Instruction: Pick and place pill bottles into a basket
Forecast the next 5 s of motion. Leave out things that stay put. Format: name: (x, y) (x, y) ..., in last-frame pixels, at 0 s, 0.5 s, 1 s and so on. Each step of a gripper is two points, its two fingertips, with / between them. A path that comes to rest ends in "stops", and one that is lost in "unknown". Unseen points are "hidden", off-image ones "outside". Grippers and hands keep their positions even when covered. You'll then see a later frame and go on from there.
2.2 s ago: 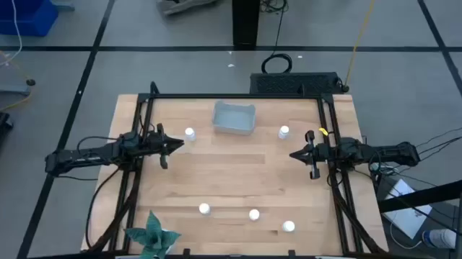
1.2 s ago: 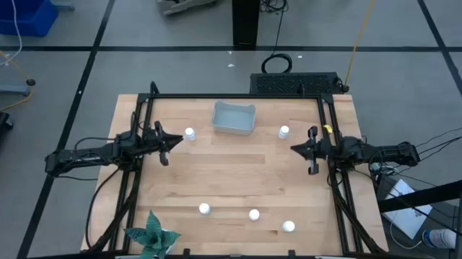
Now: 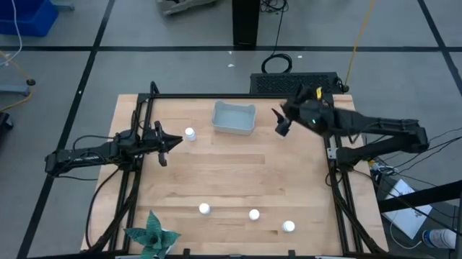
white pill bottle: (284, 132) (284, 132) (284, 132) (284, 132) (284, 132) (284, 132) (283, 132) (284, 131) (280, 129) (272, 121) (259, 112)
robot's right gripper: (272, 108)/(281, 96) (283, 113)/(290, 104) (283, 123)/(291, 113) (280, 128)/(287, 118) (283, 134)/(291, 125) (281, 136)/(288, 127) (279, 139)/(286, 129) (279, 136)/(286, 127) (280, 133)/(283, 128) (268, 121)/(272, 116) (257, 112)/(260, 107)

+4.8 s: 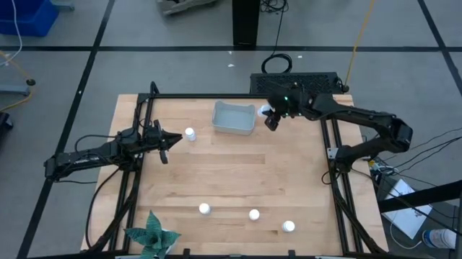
white pill bottle: (264, 111) (251, 114) (249, 120) (249, 124) (251, 125) (252, 126) (251, 127) (241, 127) (238, 126) (239, 126) hidden
robot's right gripper: (263, 111)/(266, 106) (250, 114)/(253, 109) (247, 122)/(250, 117) (249, 126)/(252, 120) (251, 128)/(253, 123) (251, 130)/(253, 125) (250, 129)/(252, 124) (250, 130)/(253, 124) (244, 126)/(246, 120) (240, 129)/(242, 122) (239, 136)/(241, 130)

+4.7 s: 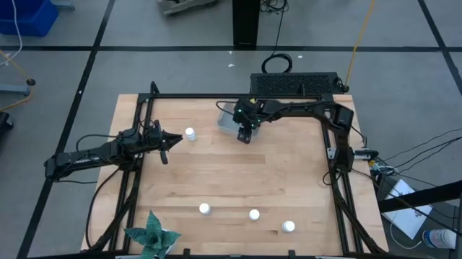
white pill bottle: (240, 126) hidden (245, 124) (244, 127) (242, 129) (240, 130) (238, 130) (232, 127) (225, 124) (217, 120) (215, 119)
robot's left gripper: (183, 136)/(183, 139) (183, 136)/(183, 139) (183, 137)/(183, 139) (183, 137)/(183, 139) (183, 137)/(183, 139) (183, 137)/(183, 139) (183, 137)/(183, 139) (183, 137)/(183, 139) (183, 136)/(183, 138) (178, 126)/(179, 129) (182, 118)/(183, 120)
robot's right gripper: (240, 133)/(242, 127) (239, 134)/(241, 129) (244, 127)/(246, 121) (246, 127)/(249, 120) (244, 135)/(247, 128) (242, 139)/(245, 133) (242, 139)/(243, 135) (238, 134)/(240, 129) (233, 122)/(234, 117) (221, 125)/(223, 120) (218, 124)/(219, 119)

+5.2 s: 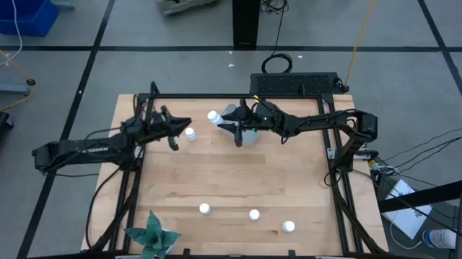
white pill bottle: (215, 119) (217, 119) (217, 119) (217, 119) (217, 119) (216, 119) (216, 120) (215, 119) (215, 115) (214, 114) (227, 114)
robot's left gripper: (192, 119)/(193, 121) (203, 113)/(205, 122) (209, 113)/(211, 124) (210, 112)/(211, 123) (216, 111)/(218, 122) (220, 112)/(221, 123) (221, 115)/(221, 122) (220, 114)/(221, 122) (217, 107)/(218, 114) (217, 107)/(219, 114) (230, 107)/(231, 114)
robot's right gripper: (218, 124)/(219, 118) (220, 125)/(221, 119) (220, 123)/(221, 118) (219, 125)/(220, 119) (219, 124)/(220, 119) (219, 126)/(220, 121) (219, 126)/(220, 121) (219, 127)/(220, 122) (225, 125)/(229, 118) (233, 111)/(237, 105) (242, 101)/(246, 95)

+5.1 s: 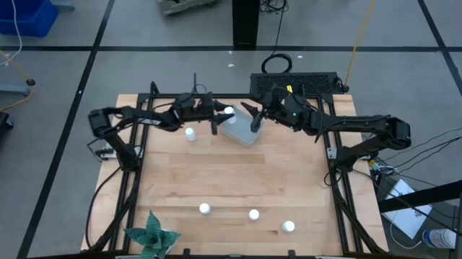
white pill bottle: (230, 114) (232, 119) (233, 121) (233, 121) (234, 123) stops
robot's left gripper: (234, 108)/(235, 114) (237, 114)/(239, 120) (236, 115)/(238, 121) (236, 115)/(239, 121) (237, 118)/(239, 124) (237, 120)/(239, 126) (238, 118)/(240, 123) (243, 119)/(243, 123) (217, 116)/(217, 121) (191, 120)/(193, 128) (184, 124)/(188, 136)
robot's right gripper: (242, 102)/(246, 96) (241, 104)/(244, 98) (240, 106)/(244, 100) (240, 106)/(244, 100) (240, 106)/(243, 100) (240, 105)/(243, 100) (240, 105)/(243, 100) (242, 105)/(245, 99) (263, 102)/(266, 95) stops

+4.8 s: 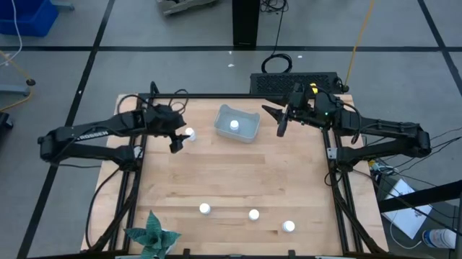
white pill bottle: (190, 134) (190, 134) (190, 134) (190, 134) (192, 138) (197, 150) (192, 155) (187, 158) (187, 159) hidden hidden
robot's left gripper: (186, 124)/(190, 136) (185, 126)/(189, 136) (187, 128)/(190, 138) (188, 126)/(191, 136) (189, 129)/(192, 137) (188, 130)/(191, 138) (185, 143)/(185, 153) (180, 147)/(179, 157) (184, 151)/(181, 161) (189, 150)/(184, 159) (199, 143)/(194, 151)

